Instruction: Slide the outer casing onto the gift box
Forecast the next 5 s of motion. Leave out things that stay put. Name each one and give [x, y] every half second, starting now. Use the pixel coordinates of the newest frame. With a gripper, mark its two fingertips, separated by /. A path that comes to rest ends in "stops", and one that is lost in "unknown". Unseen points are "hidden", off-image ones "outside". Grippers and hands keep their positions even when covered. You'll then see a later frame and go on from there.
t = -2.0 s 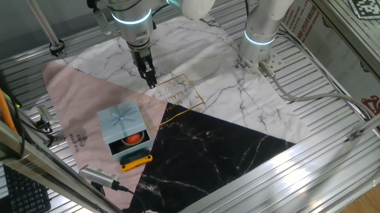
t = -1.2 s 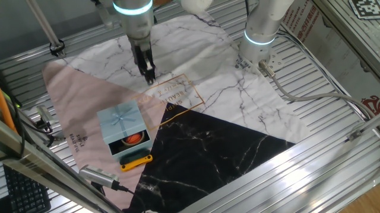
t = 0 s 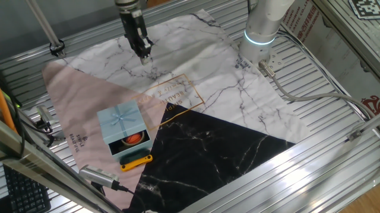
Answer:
gripper: [147, 64]/[147, 64] [150, 63]/[150, 63] [149, 62]/[149, 62] [150, 63]/[150, 63] [149, 62]/[149, 62] [148, 62]/[148, 62] [148, 62]/[148, 62] [148, 62]/[148, 62] [136, 64]/[136, 64] [113, 67]/[113, 67] [98, 82]/[98, 82]

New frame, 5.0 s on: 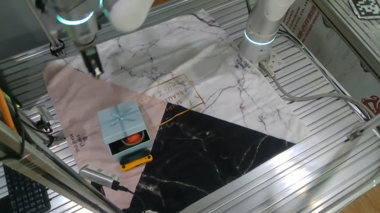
gripper: [99, 79]/[99, 79] [96, 95]/[96, 95] [105, 95]/[105, 95] [111, 100]/[111, 100] [113, 101]/[113, 101] [113, 102]/[113, 102] [114, 101]/[114, 101] [118, 99]/[118, 99] [116, 99]/[116, 99] stops

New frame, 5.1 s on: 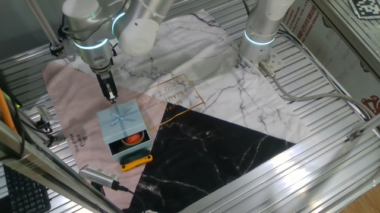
gripper: [115, 102]/[115, 102] [115, 103]/[115, 103] [115, 105]/[115, 105] [115, 106]/[115, 106] [116, 107]/[116, 107] [116, 107]/[116, 107] [116, 108]/[116, 108] [116, 108]/[116, 108] [116, 109]/[116, 109] [118, 111]/[118, 111] [119, 111]/[119, 111]

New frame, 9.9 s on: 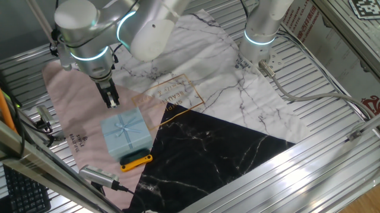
gripper: [116, 106]/[116, 106] [115, 112]/[115, 112] [118, 115]/[118, 115] [117, 119]/[117, 119] [117, 119]/[117, 119] [117, 119]/[117, 119] [116, 120]/[116, 120] [117, 119]/[117, 119] [117, 119]/[117, 119] [118, 124]/[118, 124] [119, 128]/[119, 128]

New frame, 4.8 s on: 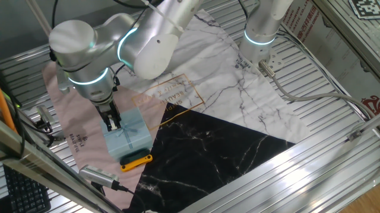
gripper: [119, 127]/[119, 127] [120, 130]/[120, 130] [123, 134]/[123, 134] [124, 136]/[124, 136] [126, 138]/[126, 138] [127, 139]/[127, 139] stops

